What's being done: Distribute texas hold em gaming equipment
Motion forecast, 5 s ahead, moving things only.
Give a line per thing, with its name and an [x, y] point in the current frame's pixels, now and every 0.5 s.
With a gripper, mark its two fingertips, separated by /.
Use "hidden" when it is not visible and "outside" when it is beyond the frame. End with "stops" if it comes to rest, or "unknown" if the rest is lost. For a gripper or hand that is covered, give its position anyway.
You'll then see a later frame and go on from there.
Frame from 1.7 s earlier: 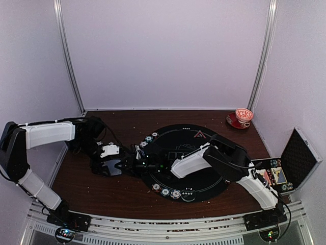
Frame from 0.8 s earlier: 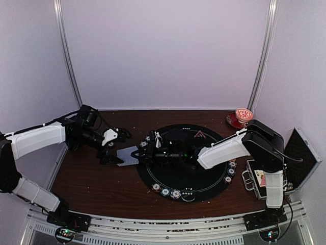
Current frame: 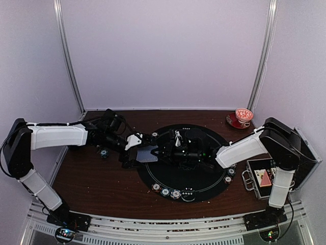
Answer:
left gripper: [143, 165]/[154, 138] [145, 165]/[156, 140] [148, 165]/[157, 141] [150, 165]/[158, 142] [151, 164]/[158, 144] [152, 163]/[157, 145] [151, 164]/[157, 145] [149, 164]/[155, 146] stops

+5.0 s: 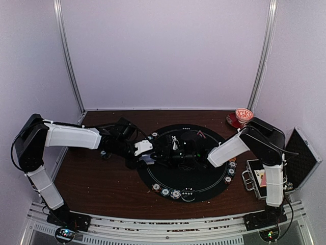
deck of blue-backed cards: [145, 157] [145, 158] [147, 157] [144, 154] [141, 154] [138, 152] [136, 149] stops
blue-backed playing card: [146, 155] [149, 156] [152, 156] [162, 147] [165, 141] [164, 144] [154, 158] [145, 161] [145, 162] stops
left gripper: [147, 165]/[154, 146] [147, 166]/[154, 148] [149, 165]/[156, 147] [147, 162]/[154, 145] [143, 162]/[151, 144] [140, 160]/[148, 142] [138, 157]/[145, 139] stops
right gripper: [150, 155]/[151, 159] [153, 156]/[154, 158] [156, 154]/[157, 156] [167, 145]/[168, 147] [169, 140]/[169, 142] [167, 143]/[168, 144] [158, 155]/[159, 157] [149, 159]/[150, 160] [148, 160]/[149, 161] [149, 154]/[151, 161] [156, 145]/[159, 155]

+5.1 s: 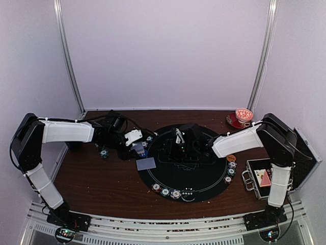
deck of blue-backed cards: [135, 147] [136, 148] [138, 151] stops
blue-backed playing card: hidden hidden hidden hidden hidden [142, 151] [142, 151] [142, 151] [147, 151] [166, 147] [196, 141]
left gripper: [138, 156]/[144, 137] [140, 157]/[145, 139] [142, 159]/[147, 141] [141, 162]/[147, 142] stops
right gripper: [159, 143]/[161, 153] [148, 143]/[150, 151] [140, 144]/[142, 151] [141, 148]/[142, 153] [145, 149]/[147, 152] [152, 149]/[153, 152] [149, 149]/[150, 152] [146, 150]/[147, 153] [151, 149]/[152, 151] [172, 144]/[173, 146] [201, 139]/[202, 141]

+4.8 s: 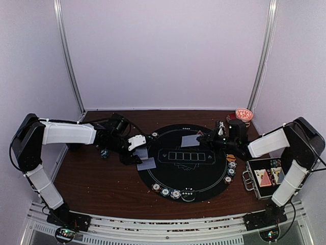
blue-backed playing card: [191, 140] [207, 143] [220, 146] [223, 145] [223, 146] hidden hidden hidden hidden hidden hidden
right gripper: [196, 138]/[197, 140] [212, 141]/[212, 143] [225, 143]/[225, 145] [228, 142]/[230, 144] [221, 127]/[224, 134] [183, 140]/[186, 147] [155, 144]/[157, 152] [146, 146]/[147, 153] [141, 151]/[142, 155] [143, 152]/[144, 155] [148, 153]/[149, 155]

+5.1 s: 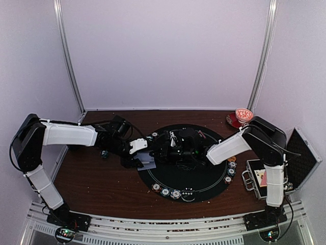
blue-backed playing card: [145, 156] [168, 160] [191, 166] [208, 175] [213, 181] [210, 184] [206, 187] [203, 188] stops
right gripper: [149, 153]/[150, 155] [174, 158]/[175, 160] [197, 165]/[198, 167] [214, 175]/[215, 177] [219, 181]/[220, 184] [216, 184]/[217, 186] [211, 187]/[211, 189] [207, 188]/[208, 190] [206, 186]/[207, 193] [204, 183]/[207, 195] [191, 166]/[192, 177]

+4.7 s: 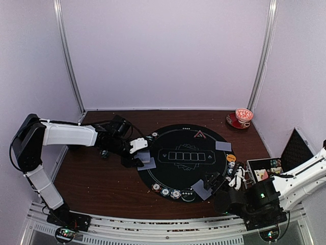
right gripper: [206, 177]/[207, 189] [183, 160]/[185, 171] [162, 145]/[164, 154] [151, 147]/[152, 154] [143, 151]/[145, 156] [143, 154]/[145, 156] [147, 152]/[149, 155] [148, 151]/[151, 155] [150, 150]/[152, 155] [146, 151]/[148, 155] [143, 152]/[145, 156]

